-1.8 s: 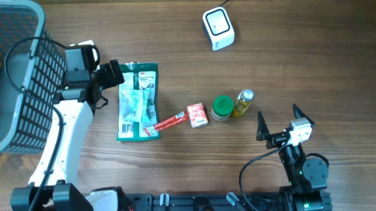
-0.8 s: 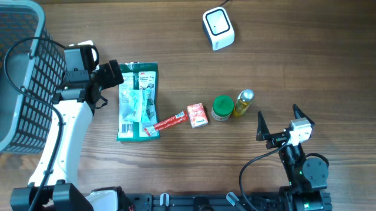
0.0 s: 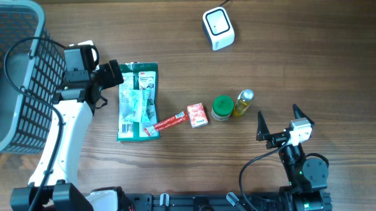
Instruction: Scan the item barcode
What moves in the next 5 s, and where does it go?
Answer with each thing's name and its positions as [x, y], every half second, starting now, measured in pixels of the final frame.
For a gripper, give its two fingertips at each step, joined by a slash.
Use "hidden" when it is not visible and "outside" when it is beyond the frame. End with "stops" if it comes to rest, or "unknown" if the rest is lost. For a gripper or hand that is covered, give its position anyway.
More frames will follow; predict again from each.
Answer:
robot's right gripper: [260, 112]/[292, 105] [260, 112]/[292, 105] [260, 112]/[292, 105] [260, 112]/[292, 105] [258, 114]/[289, 105] [259, 88]/[291, 82] [248, 89]/[275, 97] [245, 95]/[271, 104] [236, 92]/[262, 102] [241, 99]/[253, 102] [237, 103]/[260, 103]

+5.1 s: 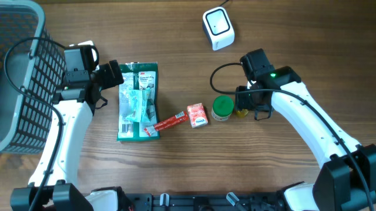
yellow bottle with silver cap: [244, 103] [248, 101] [249, 100] [249, 100] [250, 101] [246, 95] [239, 94] [241, 98] [250, 101] [256, 104] hidden
robot's right gripper: [240, 104]/[256, 105] [240, 101]/[264, 97] [238, 94]/[262, 93] [236, 93]/[266, 92] [245, 94]/[257, 93] [256, 80]/[266, 82] [245, 86]/[249, 89] [245, 88]/[248, 90] [245, 88]/[248, 91] [263, 94]/[272, 97] [242, 37]/[255, 36]

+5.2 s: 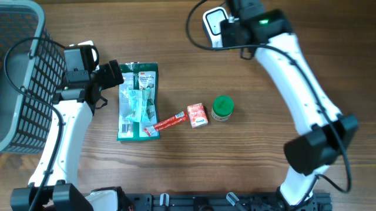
yellow bottle with silver cap: hidden [229, 16] [229, 6] hidden hidden hidden [321, 84] [320, 85] stops
robot's right gripper: [228, 31]/[240, 28] [219, 16]/[228, 10] [216, 8]/[225, 1] [217, 17]/[225, 10] [231, 15]/[242, 9] [337, 39]/[350, 44] [322, 75]/[333, 80] [315, 75]/[337, 84] [314, 76]/[332, 82] [315, 57]/[344, 67] [224, 83]/[250, 85]

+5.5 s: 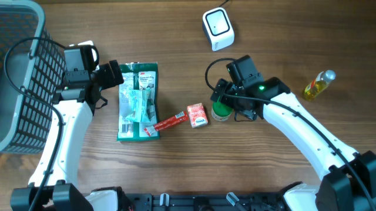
robot's right gripper: [215, 94]/[240, 107] [216, 91]/[240, 105] [215, 97]/[235, 109] [213, 99]/[235, 111] [215, 106]/[233, 104] [214, 107]/[233, 108] [210, 110]/[236, 102] [211, 101]/[239, 96] [212, 114]/[236, 109] [213, 113]/[234, 111] [215, 111]/[233, 111]

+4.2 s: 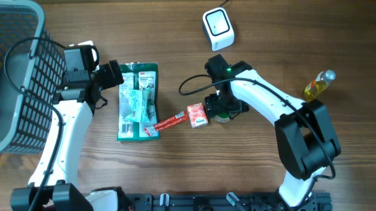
small jar with green lid: [223, 110] [223, 109] [223, 109] [223, 108] [223, 108] [213, 116] [200, 126] [194, 128] [194, 128] [213, 110] [223, 62]
robot's right gripper: [212, 115]/[235, 111] [214, 112]/[232, 112] [209, 110]/[236, 109] [212, 110]/[233, 109] [213, 110]/[232, 110] [216, 116]/[233, 116] [188, 124]/[205, 132] [181, 125]/[197, 136] [182, 124]/[197, 136] [202, 111]/[219, 110] [211, 60]/[231, 57]

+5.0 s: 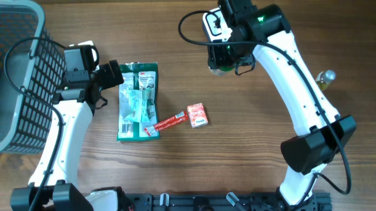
small jar with green lid: [223, 62] hidden hidden hidden hidden hidden [271, 91] [268, 103] [277, 106] [288, 109] [295, 110]
robot's right gripper: [211, 62]/[231, 60] [204, 28]/[223, 26] [206, 9]/[224, 9] [207, 5]/[224, 5] [211, 14]/[228, 12] [264, 50]/[287, 48] [260, 96]/[279, 97] [254, 98]/[280, 101] [246, 94]/[248, 94] [265, 105]/[275, 106] [245, 98]/[255, 100]

